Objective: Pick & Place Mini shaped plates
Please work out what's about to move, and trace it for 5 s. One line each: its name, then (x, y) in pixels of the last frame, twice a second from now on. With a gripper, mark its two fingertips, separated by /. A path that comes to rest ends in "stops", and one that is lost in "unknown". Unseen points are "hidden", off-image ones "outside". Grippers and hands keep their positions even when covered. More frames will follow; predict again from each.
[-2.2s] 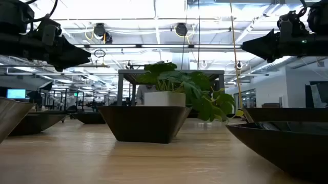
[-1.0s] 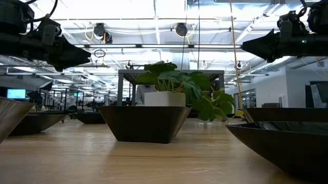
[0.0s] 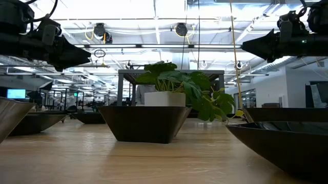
robot's left gripper: (91, 60)/(91, 55) (91, 60)/(91, 55) (91, 60)/(91, 55) (91, 60)/(91, 55) (90, 60)/(91, 55) (91, 52)/(91, 48) (91, 49)/(91, 44) (83, 86)/(88, 84) (80, 99)/(87, 99) (77, 113)/(87, 112) (82, 114)/(91, 115)

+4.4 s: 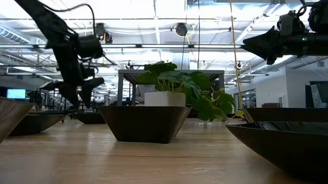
mini black square plate: (82, 116) (82, 116) (82, 116) (82, 116) (83, 116) (95, 90) (116, 74) (142, 63) (144, 67) stops
robot's left gripper: (79, 109)/(89, 108) (80, 115)/(90, 115) (86, 113)/(90, 114) (83, 115)/(83, 120) (86, 114)/(86, 114) (96, 90)/(96, 90) (121, 43)/(121, 43) (143, 58)/(143, 58) (144, 63)/(145, 64) (147, 63)/(147, 63) (146, 49)/(150, 52)
robot's right gripper: (244, 44)/(243, 49) (244, 45)/(243, 49) (244, 46)/(243, 50) (243, 46)/(243, 50) (243, 50)/(243, 54) (243, 56)/(242, 59) stops

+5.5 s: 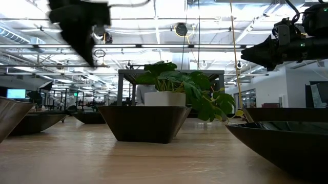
mini black shaped plate: (52, 119) (52, 119) (52, 119) (52, 119) (53, 119) (65, 108) (88, 92) (116, 76) (144, 60) (148, 61) (146, 65)
robot's left gripper: (96, 72)/(93, 70) (42, 112)/(33, 116) (42, 121)/(34, 126) (48, 120)/(40, 125) (52, 119)/(48, 122) (60, 114)/(60, 114) (86, 81)/(85, 81) (128, 38)/(128, 38) (151, 51)/(151, 51) (150, 61)/(150, 61) (147, 64)/(147, 65)

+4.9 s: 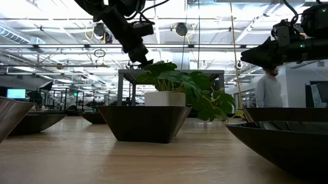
robot's left gripper: (147, 64)/(148, 64) (146, 64)/(146, 64) (144, 63)/(145, 65) (150, 52)/(152, 56) (156, 40)/(160, 43) (160, 33)/(165, 35) (161, 31)/(166, 33) stops
robot's right gripper: (242, 57)/(242, 60) (242, 57)/(242, 60) (242, 57)/(242, 60) (242, 57)/(242, 60) (242, 57)/(242, 60) (242, 57)/(242, 60) (242, 48)/(242, 52) (242, 52)/(241, 57) (241, 80)/(243, 82) (246, 105)/(247, 102) (255, 115)/(254, 109)

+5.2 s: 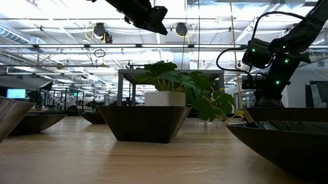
gray metal shelf rack: (171, 95) (171, 95) (171, 95) (165, 95) stops
robot's right gripper: (255, 116)/(254, 111) (254, 116)/(254, 116) (249, 114)/(249, 114) (237, 102)/(237, 102) (243, 105)/(243, 105) (250, 118)/(250, 118) (250, 117)/(248, 116) (240, 99)/(236, 97) (216, 84)/(214, 84) (213, 89)/(214, 86) (213, 88)/(213, 86)

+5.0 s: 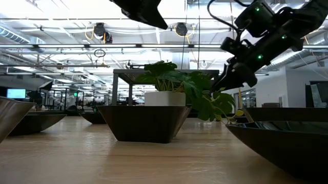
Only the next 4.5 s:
mini black oval plate: (99, 118) (99, 118) (99, 118) (99, 118) (101, 117) (108, 108) (127, 80) (147, 57) (172, 50) (168, 62)
green plant in white pot: (181, 94) (181, 94) (181, 94) (181, 94) (181, 94) (181, 94) (184, 94) (183, 94) (173, 95) (173, 95)
robot's left gripper: (162, 25)/(167, 26) (146, 53)/(147, 49) (100, 100)/(95, 102) (103, 117)/(98, 124) (104, 120)/(103, 121) (105, 116)/(105, 116) (121, 78)/(120, 79) (146, 50)/(146, 50) (175, 48)/(175, 48) (170, 62)/(171, 62)
robot's right gripper: (213, 88)/(213, 86) (215, 76)/(213, 74) (216, 69)/(214, 68) stops

